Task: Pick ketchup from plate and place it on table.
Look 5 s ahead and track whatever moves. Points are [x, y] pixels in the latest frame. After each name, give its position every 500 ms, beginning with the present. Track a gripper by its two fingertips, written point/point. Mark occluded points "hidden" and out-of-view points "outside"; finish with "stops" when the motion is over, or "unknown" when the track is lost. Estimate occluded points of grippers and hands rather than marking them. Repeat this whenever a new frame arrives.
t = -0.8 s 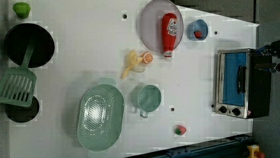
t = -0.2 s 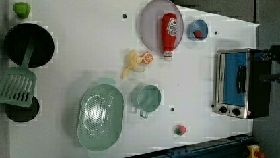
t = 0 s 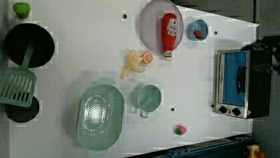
red ketchup bottle: [169, 35] [169, 35] [169, 35] [169, 34] [168, 34] [167, 32] [170, 34] [179, 34] [214, 25] [221, 51] [207, 75]
black robot gripper: [242, 48]/[252, 70] [203, 48]/[217, 59] [189, 44]/[204, 51] [175, 39]/[190, 45] [161, 34]/[176, 39] [160, 31]/[172, 34] [163, 33]/[174, 36] [172, 33]/[183, 36] [207, 23]/[218, 27] [213, 48]/[224, 51] [201, 72]/[211, 74]

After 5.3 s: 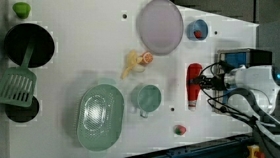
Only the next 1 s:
red ketchup bottle: [194, 85] [181, 87] [182, 87]
black robot gripper: [188, 82]/[198, 83] [182, 81]/[194, 86] [200, 76]/[214, 85]

